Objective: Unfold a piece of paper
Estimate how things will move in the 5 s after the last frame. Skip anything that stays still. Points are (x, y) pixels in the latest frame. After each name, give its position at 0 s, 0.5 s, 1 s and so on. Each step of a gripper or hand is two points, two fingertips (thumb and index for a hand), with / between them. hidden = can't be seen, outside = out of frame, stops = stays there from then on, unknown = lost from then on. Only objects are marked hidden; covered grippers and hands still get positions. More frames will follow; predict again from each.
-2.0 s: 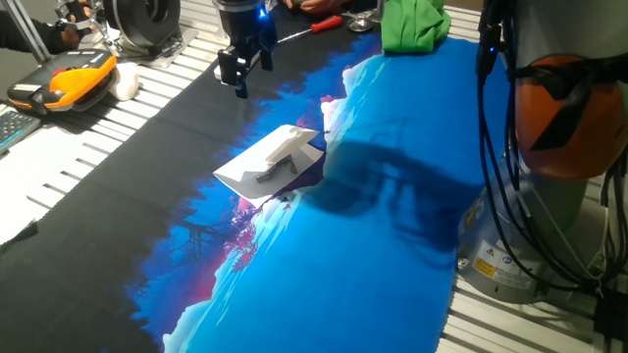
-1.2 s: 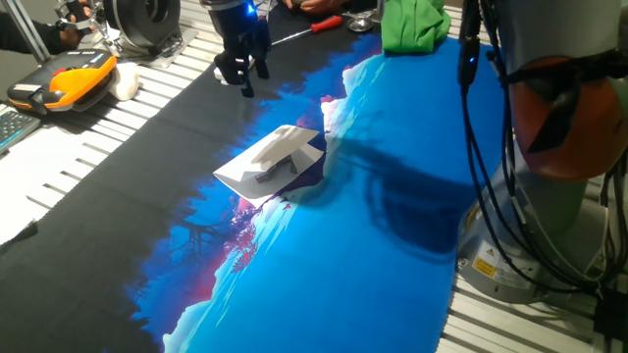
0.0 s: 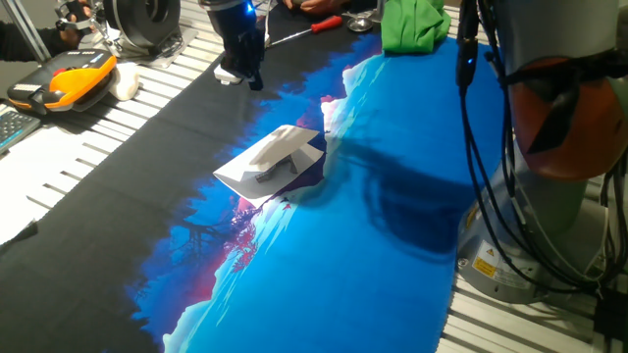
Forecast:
human hand on the left: (80, 13)/(90, 11) (57, 16)/(69, 11) (41, 2)/(50, 0) outside outside outside (43, 3)/(52, 0) (49, 8)/(59, 1) (55, 11)/(69, 3) (58, 15)/(76, 9) (59, 17)/(77, 12)
gripper: (258, 88)/(258, 88) (257, 88)/(257, 88) (257, 88)/(257, 88) (257, 88)/(257, 88) (257, 88)/(257, 88) (259, 90)/(259, 90) (268, 106)/(268, 106) (276, 131)/(276, 131) (282, 145)/(282, 145) (286, 157)/(286, 157) (285, 162)/(285, 162)

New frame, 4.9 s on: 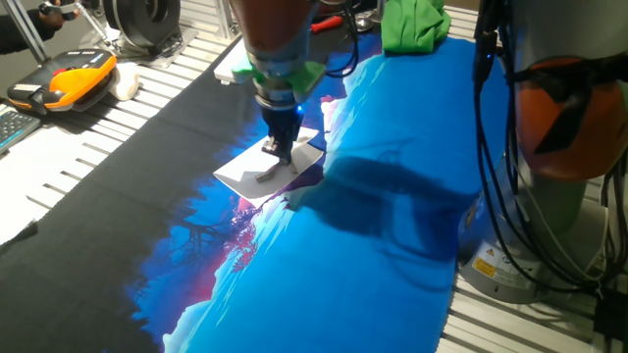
human hand on the left: (59, 17)/(77, 12) (59, 17)/(77, 12) (59, 17)/(77, 12) (59, 17)/(77, 12) (59, 17)/(77, 12) (58, 17)/(75, 12) (58, 17)/(75, 12) (58, 17)/(75, 12) (56, 15)/(74, 9) (49, 11)/(64, 6) (44, 11)/(59, 6)
gripper: (285, 161)/(285, 161) (284, 163)/(284, 163) (285, 163)/(285, 163) (285, 163)/(285, 163) (285, 164)/(285, 164) (286, 164)/(286, 164) (286, 164)/(286, 164) (286, 164)/(286, 164) (278, 157)/(278, 157) (265, 143)/(265, 143) (254, 139)/(254, 139)

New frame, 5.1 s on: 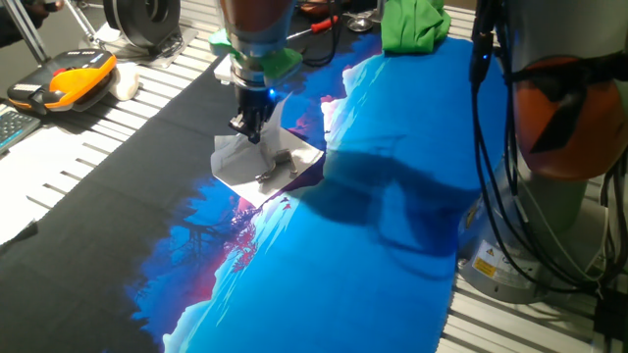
white sheet of paper: (264, 160) (264, 160) (263, 160) (263, 160) (260, 156) (257, 152) (254, 150) (251, 148) stops
gripper: (254, 139)/(254, 139) (254, 140)/(254, 140) (254, 140)/(254, 140) (254, 140)/(254, 140) (255, 140)/(255, 140) (243, 131)/(243, 131) (233, 130)/(233, 130) (226, 124)/(226, 124) (221, 123)/(221, 123) stops

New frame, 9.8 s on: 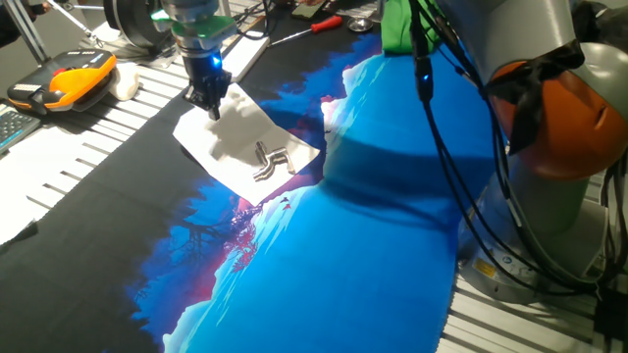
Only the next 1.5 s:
gripper: (214, 117)/(214, 117) (214, 117)/(214, 117) (220, 108)/(220, 108) (233, 108)/(233, 108)

